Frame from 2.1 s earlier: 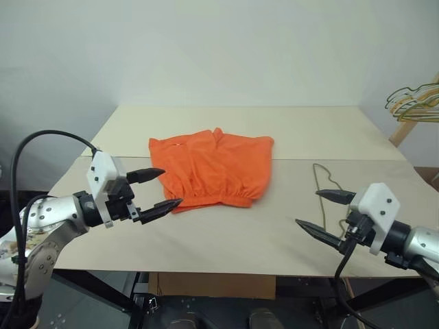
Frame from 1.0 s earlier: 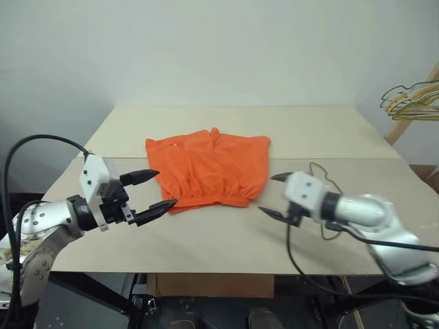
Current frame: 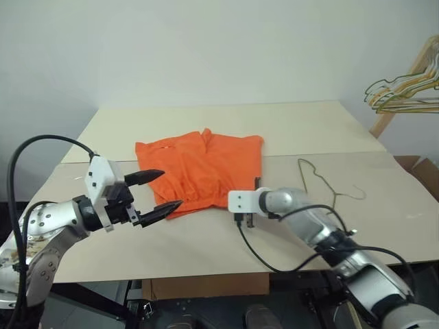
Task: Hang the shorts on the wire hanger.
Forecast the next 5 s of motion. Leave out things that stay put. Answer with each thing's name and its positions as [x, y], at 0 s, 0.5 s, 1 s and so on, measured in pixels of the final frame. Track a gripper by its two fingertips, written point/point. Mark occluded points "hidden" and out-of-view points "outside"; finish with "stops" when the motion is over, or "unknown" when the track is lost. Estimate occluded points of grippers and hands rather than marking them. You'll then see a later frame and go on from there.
orange shorts: [202, 171] [226, 189] [233, 188] [235, 187] [239, 183] [239, 180] [233, 180] [228, 181] [208, 200] [200, 193] [198, 93]
green wire hanger: [321, 195] [318, 193] [314, 191] [316, 192] [318, 192] [318, 192] [306, 189] [294, 186] [294, 186] [312, 192] [312, 189]
left gripper: [165, 172]/[183, 201] [170, 172]/[187, 201] [174, 174]/[191, 204] [175, 179]/[191, 208] [173, 182]/[188, 212] [163, 193]/[173, 223] [166, 198]/[171, 216] [168, 204]/[169, 209] [136, 246]/[135, 251] [126, 228]/[126, 233] [131, 22]/[133, 26]
right gripper: [236, 202]/[235, 205] [280, 202]/[281, 213] [281, 195]/[281, 218] [252, 221]/[246, 244] [252, 228]/[251, 232] [269, 218]/[270, 222] [270, 214]/[272, 219] [271, 210]/[273, 216] [262, 212]/[264, 218] [265, 194]/[268, 200] [264, 56]/[263, 60]

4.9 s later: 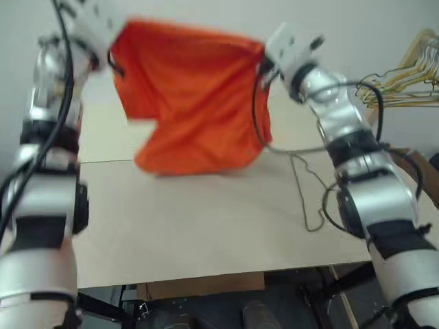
orange shorts: [195, 98] [207, 75] [197, 153] [183, 202] [191, 211] [200, 215] [205, 212] [202, 215] [202, 214] [191, 221] [183, 226]
green wire hanger: [315, 191] [302, 184] [293, 185] [296, 186] [302, 188] [316, 193] [324, 195] [318, 196] [338, 175] [289, 160] [255, 152]
left gripper: [128, 25]/[129, 29] [145, 10]/[147, 14] [140, 170]/[140, 175] [143, 271]/[143, 276] [142, 272]/[136, 290] [122, 247]/[108, 295] [180, 159]/[191, 193] [193, 166]/[202, 201] [193, 162]/[202, 197] [203, 154]/[211, 186] [214, 157]/[219, 184]
right gripper: [261, 49]/[260, 53] [275, 83]/[274, 88] [255, 161]/[258, 166] [244, 199]/[248, 204] [273, 215]/[276, 227] [307, 199]/[299, 228] [312, 211]/[319, 223] [320, 217]/[321, 221] [327, 208]/[328, 211] [309, 169]/[309, 172] [295, 144]/[295, 149]

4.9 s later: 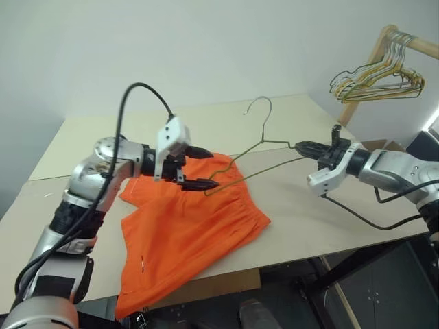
orange shorts: [183, 225] [181, 226] [179, 227] [181, 226] [187, 223] [193, 220] [194, 219] [200, 216] [205, 216] [205, 220] [204, 221]
green wire hanger: [257, 151] [251, 152] [245, 152] [244, 160] [249, 160] [254, 160] [299, 184] [304, 199] [310, 198] [299, 201] [286, 198]
left gripper: [214, 156]/[220, 184] [212, 162]/[215, 181] [209, 169]/[211, 179] [208, 178]/[208, 182] [209, 175]/[209, 183] [209, 173]/[211, 184] [196, 164]/[200, 194] [195, 179]/[198, 214] [194, 180]/[197, 215] stops
right gripper: [295, 145]/[296, 148] [294, 140]/[293, 154] [293, 136]/[291, 161] [290, 145]/[287, 176] [287, 166]/[285, 183] [284, 186]/[283, 190] [316, 221]/[316, 224] [320, 242]/[320, 245] [325, 241]/[325, 244] [314, 243]/[315, 246] [300, 237]/[301, 240]

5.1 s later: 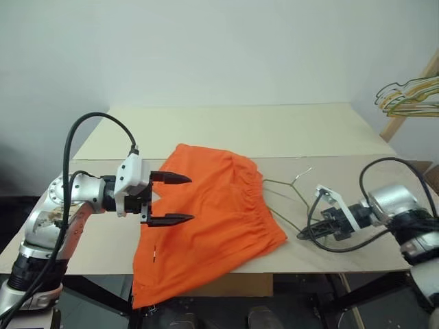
orange shorts: [204, 221] [202, 219] [198, 217] [202, 213] [189, 228] [191, 225] [204, 213] [195, 193] [185, 207] [175, 221] [170, 226]
green wire hanger: [284, 197] [285, 205] [270, 192] [274, 181] [276, 219] [268, 197] [281, 174] [259, 118] [242, 134] [225, 150] [218, 158]
left gripper: [192, 180]/[194, 217] [190, 186]/[192, 222] [189, 185]/[191, 221] [189, 184]/[191, 221] [189, 187]/[191, 225] [191, 187]/[192, 225] [191, 186]/[192, 223] [185, 151]/[187, 187] [184, 151]/[181, 184] [183, 152]/[176, 181] [178, 162]/[176, 173]
right gripper: [297, 235]/[298, 238] [297, 243]/[298, 246] [277, 226]/[278, 229] [283, 219]/[284, 222] [296, 265]/[296, 268] [276, 236]/[276, 239] [288, 213]/[289, 216] [273, 171]/[274, 173] [267, 178]/[267, 180] [261, 184]/[261, 187] [258, 187]/[259, 190]

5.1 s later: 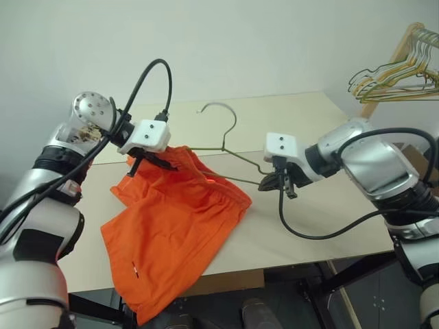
orange shorts: [170, 226] [168, 231] [167, 232] [167, 231] [173, 231] [184, 232] [197, 229] [202, 228] [203, 229] stops
green wire hanger: [217, 158] [219, 164] [214, 169] [215, 162] [213, 158] [204, 162] [204, 171] [205, 175] [205, 180] [203, 188] [205, 186]
left gripper: [177, 166]/[176, 170] [176, 173]/[176, 177] [172, 178]/[171, 182] [174, 173]/[173, 177] [173, 171]/[172, 175] [169, 175]/[168, 179] [166, 181]/[166, 185] [167, 184]/[166, 188] [166, 185]/[165, 189] [165, 191]/[164, 195] [167, 188]/[167, 193]
right gripper: [258, 187]/[259, 191] [278, 165]/[268, 183] [315, 199]/[298, 213] [261, 209]/[255, 218] [237, 210]/[239, 214] [253, 210]/[254, 213] [265, 199]/[266, 202] [269, 194]/[270, 197] [269, 193]/[269, 198] [272, 188]/[268, 200] [272, 178]/[263, 203]

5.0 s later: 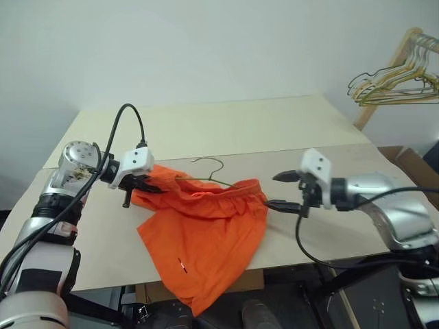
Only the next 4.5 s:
orange shorts: [203, 232] [202, 230] [202, 229] [238, 219] [274, 209] [321, 194] [365, 180] [384, 182] [405, 193] [407, 200]
green wire hanger: [205, 186] [207, 181] [209, 174] [268, 167] [327, 160] [368, 154] hidden hidden hidden hidden
left gripper: [167, 188]/[167, 193] [170, 185]/[169, 190] [171, 183]/[171, 187] [180, 146]/[189, 157] [189, 109]/[206, 127] [198, 96]/[219, 116] [205, 96]/[225, 118] [208, 95]/[228, 118] [209, 97]/[228, 121] [209, 97]/[228, 122]
right gripper: [272, 178]/[263, 203] [254, 185]/[250, 199] [246, 193]/[245, 198] [286, 199]/[285, 204] [326, 205]/[326, 210] [370, 196]/[370, 200] [410, 175]/[411, 180] [434, 178]/[435, 182] outside outside

